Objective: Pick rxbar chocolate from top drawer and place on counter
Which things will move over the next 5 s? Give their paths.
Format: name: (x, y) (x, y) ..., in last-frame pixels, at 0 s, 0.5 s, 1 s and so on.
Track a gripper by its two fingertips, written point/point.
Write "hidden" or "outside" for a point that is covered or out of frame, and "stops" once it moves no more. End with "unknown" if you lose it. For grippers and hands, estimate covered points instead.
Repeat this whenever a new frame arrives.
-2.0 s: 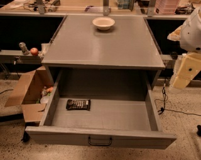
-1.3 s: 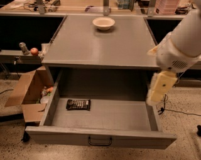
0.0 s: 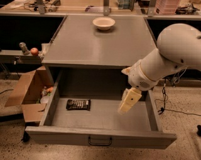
yellow two-finger robot gripper: (121, 113)/(122, 71) (115, 113)/(117, 76) (109, 113)/(110, 78) (100, 115)/(102, 82) (97, 116)/(98, 82) (91, 114)/(92, 83) (86, 114)/(86, 83) (81, 116)/(82, 85) (79, 119)/(80, 88) (78, 119)/(78, 92) (76, 116)/(76, 96)

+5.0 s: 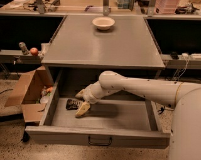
black rxbar chocolate bar: (78, 105) (79, 106) (82, 106) (89, 102) (95, 98) (95, 77) (96, 56) (100, 51) (104, 46) (107, 40) (110, 39)
yellow two-finger robot gripper: (76, 116)/(76, 96) (76, 114)/(75, 101) (77, 111)/(77, 100) (84, 107)/(84, 96) (90, 103)/(90, 92) (89, 84)/(90, 71) (90, 62)/(91, 48) (94, 56)/(95, 43) (97, 50)/(100, 38) (101, 43)/(105, 33) (103, 40)/(108, 32)

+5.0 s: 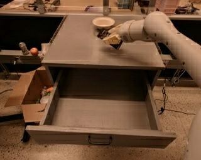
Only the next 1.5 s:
black rxbar chocolate bar: (110, 39) (109, 38) (109, 41) (109, 45)
yellow two-finger robot gripper: (103, 40)/(108, 32) (103, 39)/(108, 31) (102, 43)/(114, 25) (101, 48)/(119, 20)

